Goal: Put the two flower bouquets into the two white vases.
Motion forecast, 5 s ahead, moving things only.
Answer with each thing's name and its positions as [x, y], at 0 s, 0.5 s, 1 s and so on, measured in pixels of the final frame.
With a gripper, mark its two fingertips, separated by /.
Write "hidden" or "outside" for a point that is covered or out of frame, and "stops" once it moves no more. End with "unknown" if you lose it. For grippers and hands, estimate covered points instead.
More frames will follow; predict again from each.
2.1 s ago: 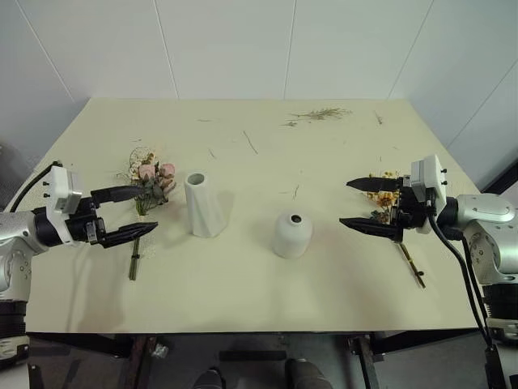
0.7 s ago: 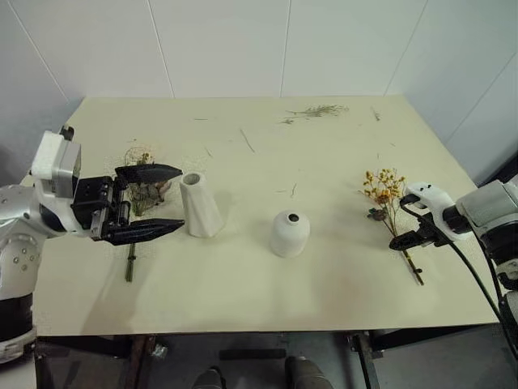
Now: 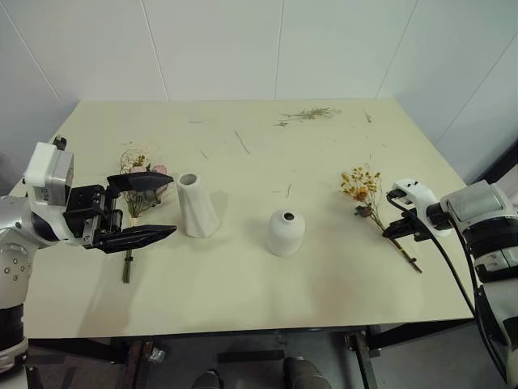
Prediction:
yellow flower bouquet: [375, 212] [361, 112] [366, 79] [337, 106] [333, 119] [329, 138] [326, 157] [327, 161] [330, 160] [337, 162] [339, 162]
pink rose bouquet: [142, 205] [144, 203] [142, 205] [144, 203] [144, 203] [144, 203] [144, 203] [144, 203] [147, 202] [152, 200] [158, 201]
left gripper: [174, 179]/[177, 228] [187, 185]/[186, 229] [198, 191]/[197, 231] [197, 188]/[198, 227] [197, 186]/[198, 225] [196, 183]/[197, 222] [195, 180]/[197, 219] [152, 186]/[164, 217] [119, 211]/[136, 223] [148, 224]/[160, 230] [153, 215]/[167, 222]
right gripper: [384, 233]/[382, 235] [339, 164]/[338, 166] [329, 135]/[327, 138] [303, 164]/[300, 167] [299, 172]/[296, 176] [299, 180]/[292, 189] [299, 189]/[288, 202] [337, 190]/[323, 214] [369, 187]/[361, 219] [373, 178]/[368, 220] [375, 185]/[371, 229]

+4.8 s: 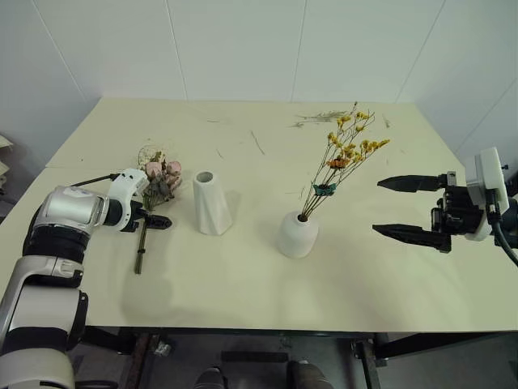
pink rose bouquet: [155, 199] [163, 203] [134, 145] [105, 88] [112, 34] [157, 28] [164, 50] [181, 71] [181, 83] [177, 104] [171, 113]
left gripper: [151, 214]/[172, 224] [155, 216]/[158, 219] [141, 175]/[143, 178] [127, 135]/[129, 138] [146, 77]/[148, 80] [189, 69]/[191, 72] [194, 98]/[197, 101] [209, 121]/[211, 124] [207, 130]/[213, 135] [180, 148]/[194, 169] [156, 178]/[169, 210]
right gripper: [377, 184]/[372, 226] [372, 186]/[368, 233] [363, 183]/[358, 228] [355, 180]/[348, 223] [342, 185]/[337, 231] [338, 184]/[331, 229] [334, 189]/[325, 232] [334, 186]/[324, 228] [334, 186]/[322, 227] [334, 187]/[322, 227] [346, 184]/[335, 222]

